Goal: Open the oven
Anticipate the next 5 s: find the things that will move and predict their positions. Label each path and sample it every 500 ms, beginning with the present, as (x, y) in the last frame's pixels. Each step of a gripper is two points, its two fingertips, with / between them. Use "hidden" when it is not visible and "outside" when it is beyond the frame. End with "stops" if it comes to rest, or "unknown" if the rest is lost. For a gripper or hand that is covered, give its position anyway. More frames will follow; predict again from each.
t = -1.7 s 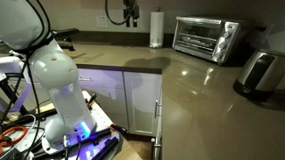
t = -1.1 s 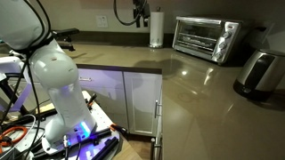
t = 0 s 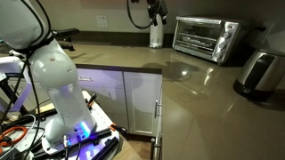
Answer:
gripper: (165, 24)/(157, 26) (171, 25)/(163, 25) (184, 22)/(176, 25) (189, 14)/(182, 17) (191, 6)/(183, 10) (194, 4)/(188, 6) (194, 11)/(193, 11) (198, 11)/(198, 11) (200, 14)/(200, 14) (201, 17)/(201, 17) (200, 17)/(200, 17)

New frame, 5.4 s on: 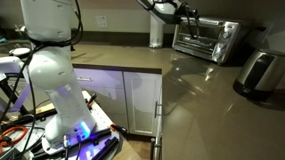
gripper: (198, 18)/(198, 18) (193, 20)/(193, 20) (186, 26)/(186, 26) (182, 29)/(182, 29) (178, 28)/(178, 28) (175, 27)/(175, 27) (180, 26)/(180, 26) (192, 13)/(192, 13) (198, 7)/(198, 7) (198, 13)/(198, 13) (193, 22)/(192, 22)

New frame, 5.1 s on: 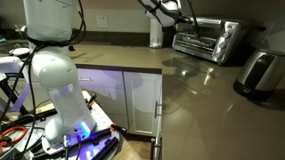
gripper: (192, 23)/(192, 23) (191, 22)/(191, 22) (194, 12)/(194, 12) (199, 8)/(199, 8) (200, 17)/(200, 17) (199, 18)/(199, 18) (193, 20)/(193, 20) (189, 22)/(189, 22) (188, 24)/(188, 24) (192, 23)/(192, 23) (191, 19)/(191, 19)

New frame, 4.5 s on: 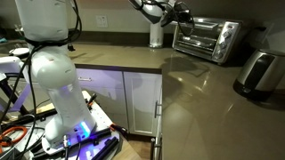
glass toaster oven door: (195, 37) (195, 37) (195, 37) (194, 38) (192, 38) (192, 39) (191, 39) (190, 40) (190, 41) (189, 42) (188, 43)
gripper: (192, 23)/(192, 23) (191, 19)/(191, 19) (188, 19)/(188, 19) (184, 24)/(184, 24) (181, 26)/(181, 26) (178, 25)/(178, 25) (177, 25)/(177, 25) (175, 29)/(175, 29) (175, 30)/(175, 30) (175, 31)/(175, 31) (173, 34)/(173, 34)

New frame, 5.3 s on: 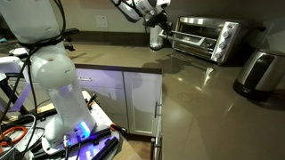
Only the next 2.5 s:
glass toaster oven door: (188, 44) (187, 46) (186, 47) (186, 48) (185, 50) (184, 53)
gripper: (172, 35)/(172, 35) (168, 39)/(168, 39) (166, 41)/(166, 41) (165, 43)/(164, 43) (163, 47)/(163, 47) (161, 51)/(161, 51)

